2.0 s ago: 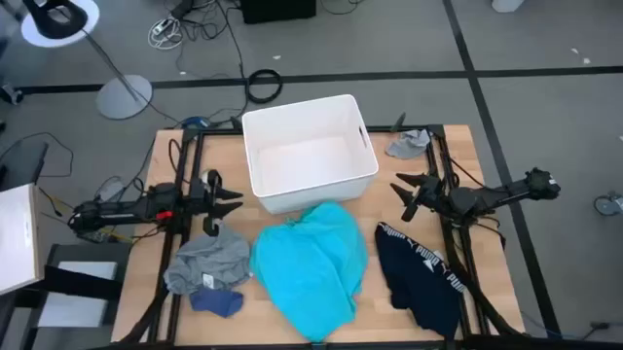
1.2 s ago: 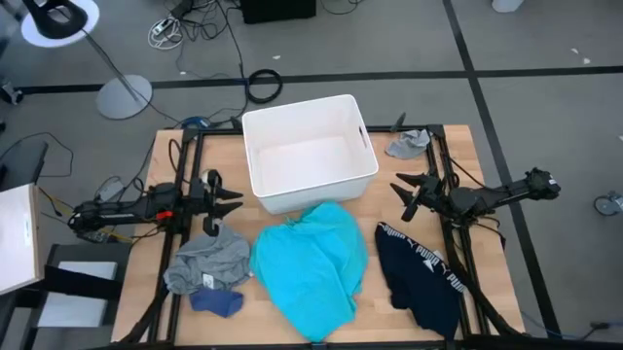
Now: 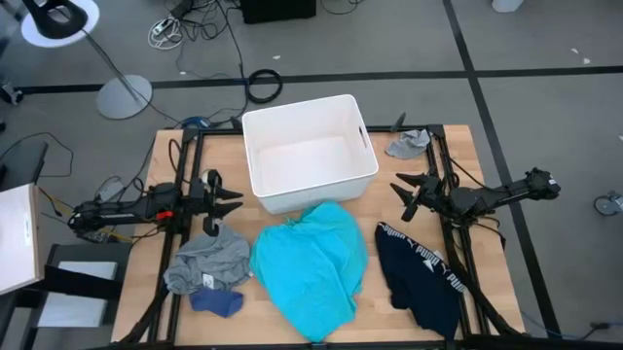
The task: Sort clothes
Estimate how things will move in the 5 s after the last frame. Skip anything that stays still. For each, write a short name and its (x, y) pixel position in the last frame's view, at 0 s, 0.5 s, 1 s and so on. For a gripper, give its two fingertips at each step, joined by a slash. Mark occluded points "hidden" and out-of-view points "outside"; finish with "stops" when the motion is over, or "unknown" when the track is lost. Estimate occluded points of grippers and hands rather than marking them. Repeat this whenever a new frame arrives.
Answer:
robot's right gripper: (391, 183)/(396, 174) (391, 183)/(396, 174) (391, 183)/(396, 174) (391, 183)/(396, 174) (402, 165)/(406, 159) (426, 133)/(436, 126) (423, 136)/(432, 131) (428, 130)/(436, 126) (410, 126)/(422, 122) (402, 140)/(417, 136) (400, 149)/(411, 146)

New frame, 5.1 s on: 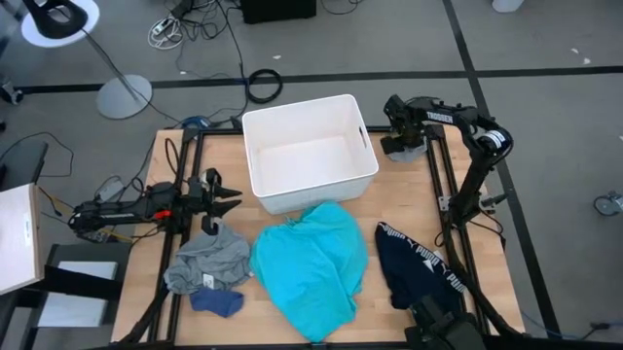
grey sock: (408, 147) (416, 139) (428, 122) (366, 99) (325, 129) (321, 164) (322, 171) stops
robot's right gripper: (403, 151)/(410, 149) (415, 139)/(416, 138) (438, 109)/(439, 109) (380, 74)/(380, 74) (323, 109)/(326, 106) (341, 112)/(347, 104) (394, 147)/(401, 138) (393, 203)/(400, 194) (351, 239)/(355, 229) (345, 248)/(345, 245) (348, 224)/(348, 224)

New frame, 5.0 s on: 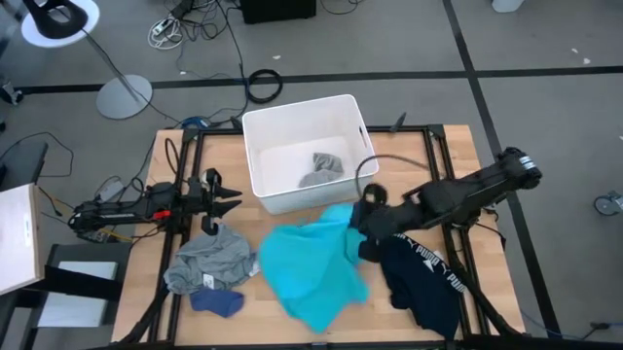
turquoise garment: (315, 264) (297, 214) (278, 163) (320, 122) (312, 144) (308, 158) (311, 158) (315, 160) (318, 164) stops
robot's left gripper: (242, 194)/(241, 201) (242, 194)/(241, 201) (242, 194)/(241, 201) (241, 193)/(241, 201) (233, 181)/(232, 189) (234, 178)/(233, 185) (278, 194)/(279, 202) (324, 220)/(324, 228) (338, 226)/(338, 234) (347, 221)/(345, 230) (351, 255)/(349, 263)
robot's right gripper: (348, 224)/(348, 224) (315, 174)/(315, 174) (306, 85)/(306, 85) (315, 52)/(315, 52) (317, 109)/(317, 108) (332, 133)/(336, 127) (360, 144)/(365, 134) (401, 189)/(406, 179) (409, 218)/(414, 209) (411, 228)/(416, 219) (409, 239)/(414, 230)

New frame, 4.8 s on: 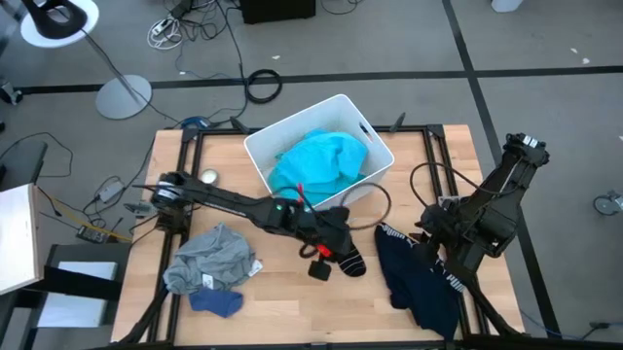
black striped sock: (347, 253) (347, 253) (345, 253) (343, 256) (350, 263) (350, 263) (349, 247) (349, 187) hidden hidden hidden
robot's left gripper: (352, 247)/(350, 255) (340, 252)/(339, 259) (334, 244)/(334, 245) (328, 247)/(328, 247) (340, 257)/(341, 259) (340, 253)/(341, 261) (348, 243)/(348, 243) (323, 168)/(323, 168) (293, 157)/(295, 162) (290, 154)/(294, 164) (299, 209)/(301, 219)
robot's right gripper: (411, 235)/(416, 225) (406, 243)/(411, 233) (404, 240)/(409, 230) (404, 240)/(409, 230) (402, 254)/(407, 245) (398, 252)/(403, 243) (396, 252)/(401, 243) (396, 240)/(401, 231) stops

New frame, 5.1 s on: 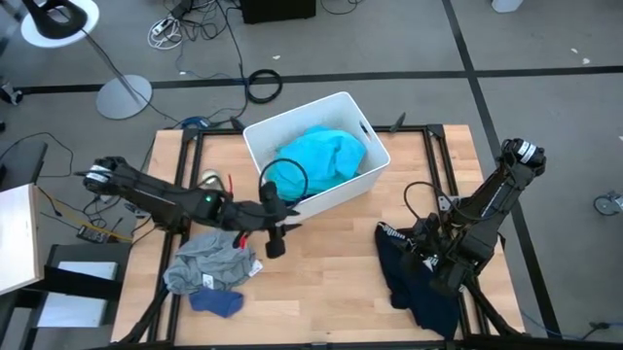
turquoise garment: (315, 163) (323, 155) (331, 147) stops
white plastic bin: (316, 157) (323, 151) (330, 144) stops
navy Puma boxer shorts: (421, 279) (421, 279) (421, 279) (421, 279) (422, 279) (401, 256) (347, 189) (332, 109) (323, 144) stops
grey sock: hidden hidden hidden hidden hidden hidden (367, 211) (354, 211) stops
robot's left gripper: (299, 213)/(301, 223) (291, 201)/(295, 210) (288, 185)/(293, 192) (283, 207)/(287, 216) (279, 217)/(281, 226) stops
robot's right gripper: (392, 239)/(397, 231) (391, 240)/(396, 231) (390, 239)/(395, 231) (396, 251)/(401, 243) (392, 248)/(397, 243) (393, 225)/(393, 224) (356, 161)/(356, 161) (334, 66)/(334, 65) (316, 129)/(319, 126) (336, 144)/(342, 137) (366, 198)/(372, 188)

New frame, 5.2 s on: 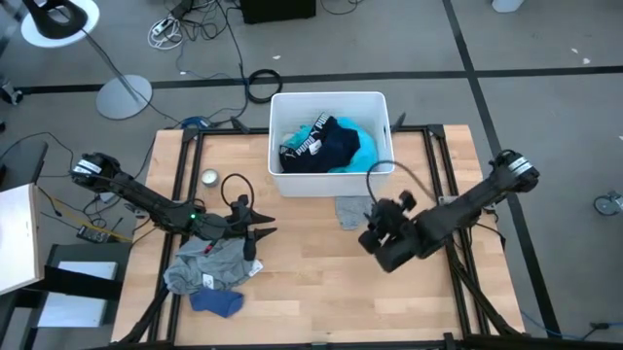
grey sock: (354, 211) (353, 211) (346, 177) (340, 142) hidden hidden hidden hidden hidden hidden hidden
grey garment with white tags: (210, 261) (210, 261) (210, 261) (210, 261) (210, 261) (210, 261) (210, 261) (211, 263) (216, 265) (247, 257) (274, 240)
blue sock: (216, 301) (216, 301) (216, 301) (216, 301) (216, 301) (216, 301) (216, 301) (216, 301) (219, 303) (233, 303) (240, 296)
robot's left gripper: (275, 220)/(277, 229) (275, 220)/(277, 229) (275, 220)/(277, 229) (275, 220)/(277, 229) (275, 220)/(277, 229) (275, 220)/(277, 229) (261, 223)/(263, 232) (220, 244)/(223, 253) (229, 264)/(229, 265) (259, 241)/(259, 241) (274, 164)/(274, 164)
robot's right gripper: (365, 213)/(373, 205) (349, 218)/(356, 212) (327, 219)/(327, 219) (343, 133)/(346, 131) (334, 139)/(341, 133) (360, 189)/(364, 180) (356, 234)/(361, 226) (349, 231)/(353, 224) stops

